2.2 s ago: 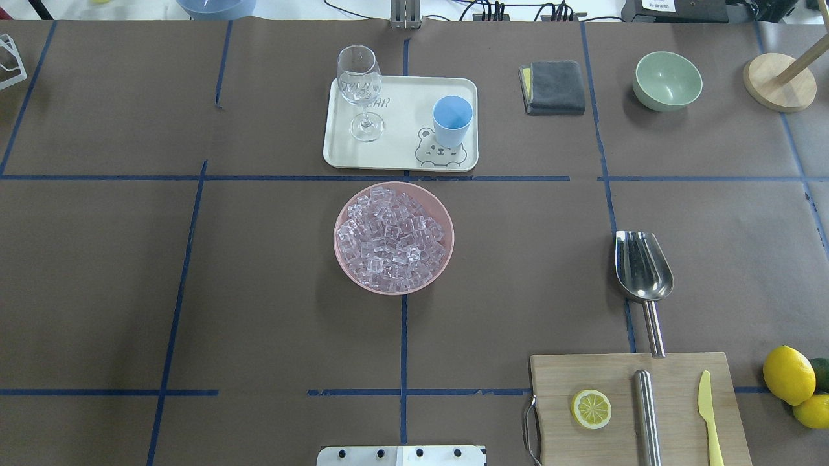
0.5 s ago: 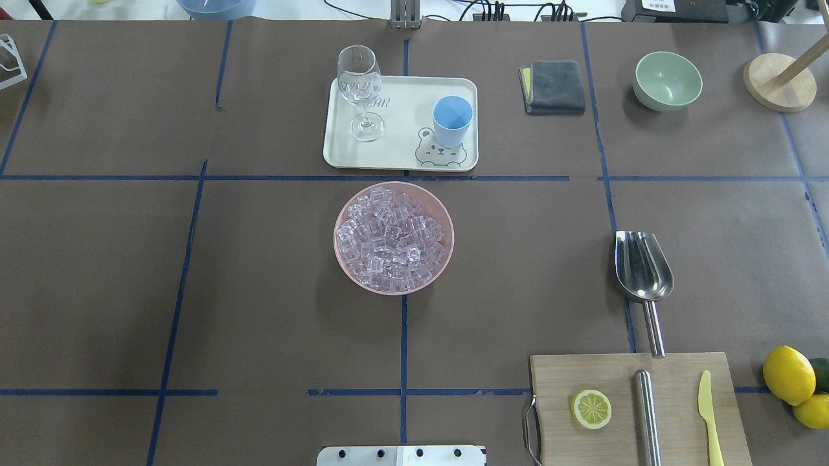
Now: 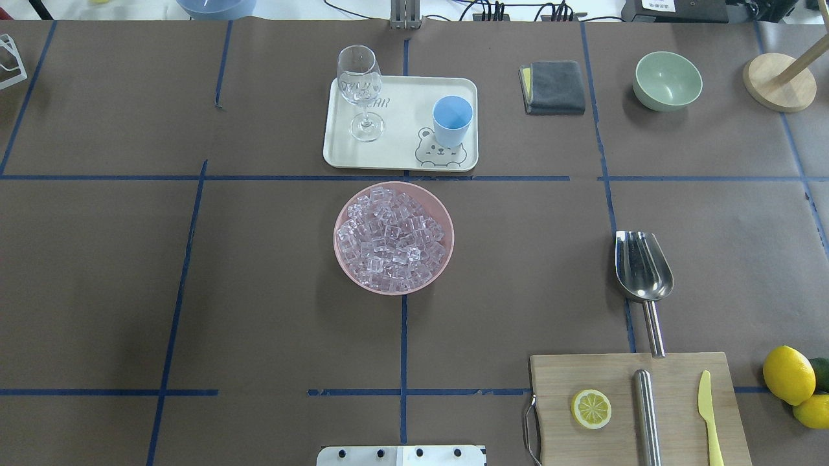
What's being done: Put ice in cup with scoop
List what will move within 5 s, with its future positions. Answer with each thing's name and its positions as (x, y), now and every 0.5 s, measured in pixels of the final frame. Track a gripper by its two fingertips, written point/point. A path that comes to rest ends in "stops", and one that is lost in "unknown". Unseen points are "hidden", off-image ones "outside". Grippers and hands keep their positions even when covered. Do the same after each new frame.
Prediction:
robot's left gripper: outside outside (109, 171)/(113, 216) (215, 200)/(213, 246) (287, 211)/(288, 258) (324, 215)/(329, 261) stops
robot's right gripper: outside outside outside (794, 196)/outside (768, 192)/(814, 181) (728, 194)/(779, 188) (691, 245)/(740, 245) (663, 307)/(713, 308) (635, 342)/(684, 342) (638, 347)/(677, 347) (633, 348)/(660, 348)

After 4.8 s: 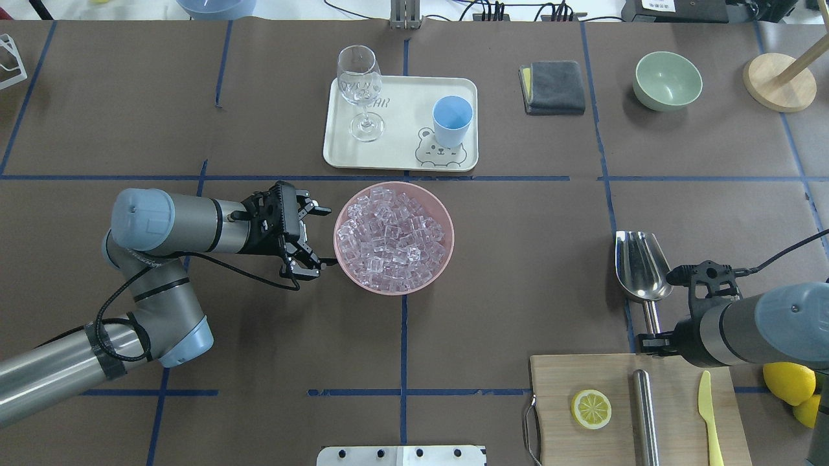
metal scoop: (645, 281) (645, 281) (642, 271) (615, 262) (583, 252) (519, 239) (471, 246) (444, 253) (417, 250) (409, 246) hidden
robot's right gripper: (637, 349)/(664, 348) (634, 347)/(658, 347) (643, 340)/(655, 339) (639, 331)/(650, 329) (633, 316)/(640, 308) (577, 296)/(584, 287) (545, 298)/(553, 286) (523, 292)/(530, 279) (511, 288)/(518, 275) (507, 286)/(513, 272) (497, 279)/(503, 266)

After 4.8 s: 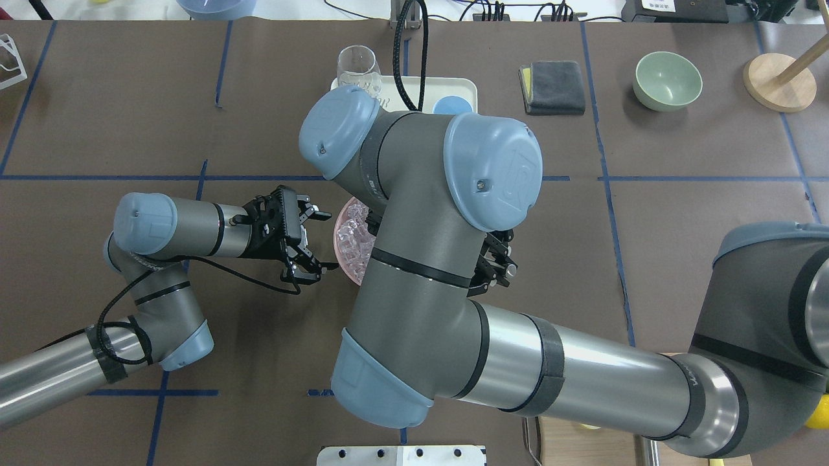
metal scoop: hidden hidden hidden hidden (389, 236) (397, 236) (408, 218) (429, 178) (461, 138) (478, 108) (482, 98)
clear ice cube: hidden hidden hidden hidden (352, 220) (361, 217) (371, 192) (395, 149) (430, 104) (448, 78) (450, 82)
robot's right gripper: (503, 283)/(509, 269) (484, 275)/(490, 262) (470, 270)/(476, 258) (464, 269)/(469, 257) (465, 270)/(470, 259) (473, 273)/(478, 263) (480, 266)/(486, 255) (497, 241)/(506, 231) (514, 212)/(525, 204) (520, 171)/(531, 164) (521, 165)/(532, 158)

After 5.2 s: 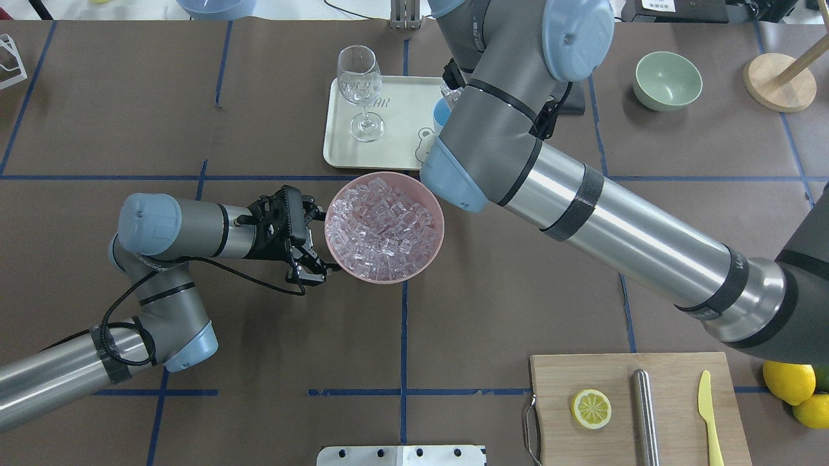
metal scoop: (482, 98) hidden hidden hidden hidden hidden hidden hidden hidden (609, 124) (645, 163)
robot's right gripper: (526, 171)/(537, 164) (550, 175)/(559, 166) (560, 177)/(569, 166) (573, 166)/(580, 155) (584, 156)/(591, 144) (586, 154)/(593, 141) (587, 152)/(593, 140) (589, 147)/(597, 135) (620, 160)/(631, 150) (665, 199)/(678, 192) (688, 247)/(703, 245)

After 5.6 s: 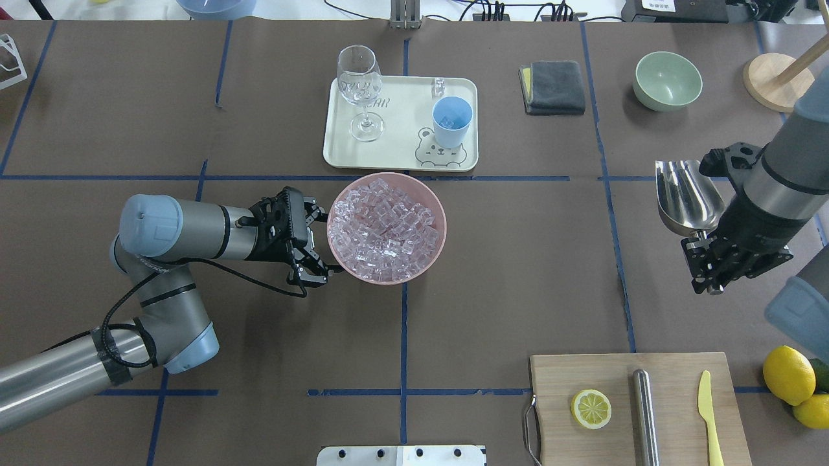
metal scoop: (690, 211) (669, 248) (650, 268) (642, 272) stops
robot's left gripper: (337, 221)/(343, 267) (337, 221)/(343, 267) (336, 222)/(342, 268) (336, 223)/(342, 269) (336, 223)/(342, 269) (334, 223)/(340, 269) (328, 219)/(335, 264) (283, 189)/(292, 232) (174, 126)/(189, 169) outside/(22, 142) outside
robot's right gripper: (695, 291)/(709, 291) (672, 325)/(684, 326) (647, 341)/(659, 341) (639, 344)/(652, 345) (626, 334)/(661, 336) (654, 261)/(706, 262) (791, 201)/outside outside outside stops

